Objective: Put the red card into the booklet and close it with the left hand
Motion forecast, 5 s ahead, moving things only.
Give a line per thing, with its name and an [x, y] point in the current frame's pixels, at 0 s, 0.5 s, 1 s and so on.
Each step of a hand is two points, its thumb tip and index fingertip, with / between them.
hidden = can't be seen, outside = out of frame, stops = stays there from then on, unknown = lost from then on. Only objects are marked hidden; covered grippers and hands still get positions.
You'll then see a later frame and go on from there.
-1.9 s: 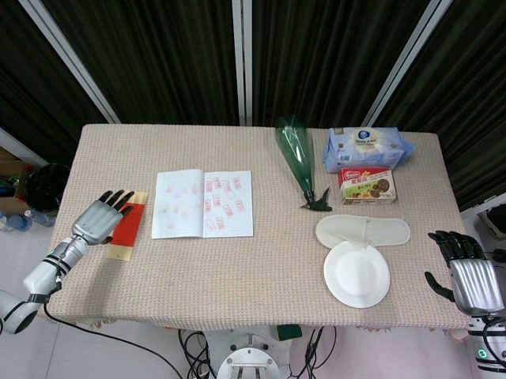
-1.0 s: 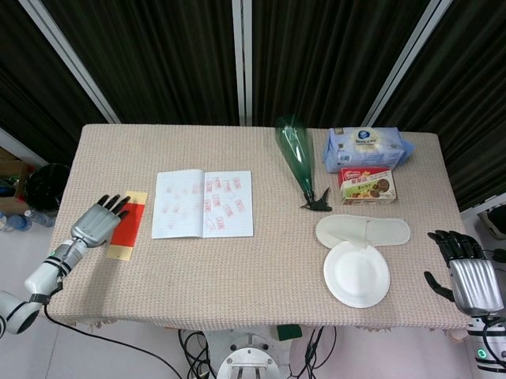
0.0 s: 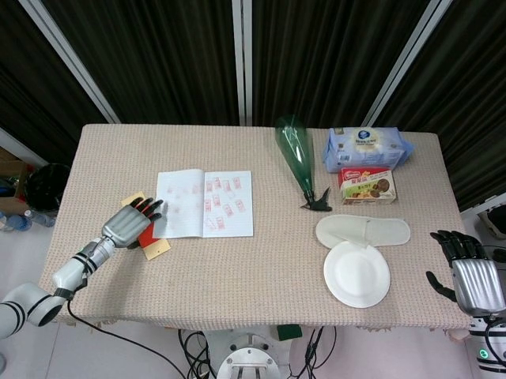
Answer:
red card with tan ends: [145, 226] [144, 225] [141, 224] [133, 225] [128, 223] [168, 213] [220, 205] [232, 201] [226, 201] stops
left robot hand: [142, 238]/[161, 215] [139, 231]/[155, 210] [135, 226]/[150, 207] [129, 227]/[142, 207] [125, 223]/[137, 203] [168, 212]/[181, 196] [222, 204]/[238, 193] [236, 201]/[251, 190] [229, 201]/[245, 191] [227, 201]/[243, 191] [229, 203]/[248, 193]

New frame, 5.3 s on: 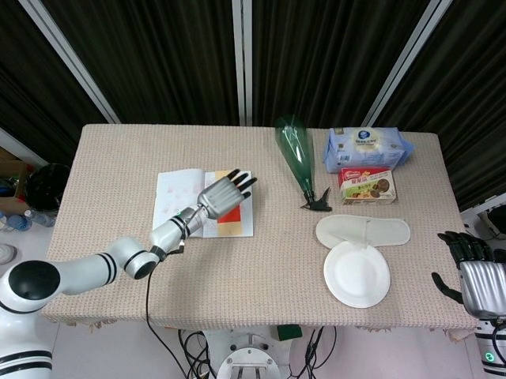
red card with tan ends: [228, 203] [228, 203] [227, 203] [224, 202] [222, 202] [221, 201] [215, 202] stops
left robot hand: [231, 204]/[251, 193] [236, 206]/[254, 197] [234, 208]/[251, 199] [226, 208]/[242, 198] [223, 208]/[239, 197] [225, 207]/[241, 197] [220, 208]/[236, 198] [218, 205]/[234, 190] [217, 190]/[233, 169] [210, 194]/[226, 167] [197, 230]/[216, 195]
right robot hand: [432, 273]/[438, 235] [434, 274]/[439, 235] [435, 274]/[440, 235] [433, 274]/[438, 235] [432, 274]/[437, 235] [435, 275]/[440, 236] [434, 274]/[439, 236] [433, 274]/[438, 235] [433, 273]/[437, 235] [429, 271]/[432, 233] [424, 270]/[425, 232]

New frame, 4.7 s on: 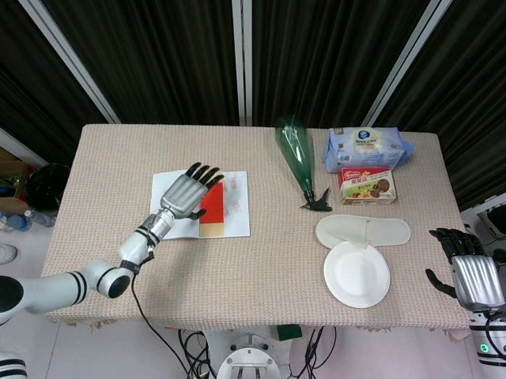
booklet: [199, 205] [199, 205] [199, 205] [199, 204] [199, 202] [199, 202] [197, 198] [206, 196] [217, 199] [221, 201] [221, 201]
left robot hand: [206, 211]/[224, 176] [191, 242]/[211, 208] [188, 240]/[207, 207] [187, 238]/[204, 206] [182, 235]/[199, 205] [180, 233]/[196, 203] [178, 222]/[193, 190] [182, 217]/[197, 185] [196, 219]/[214, 189] [193, 222]/[209, 187] [135, 232]/[141, 190]

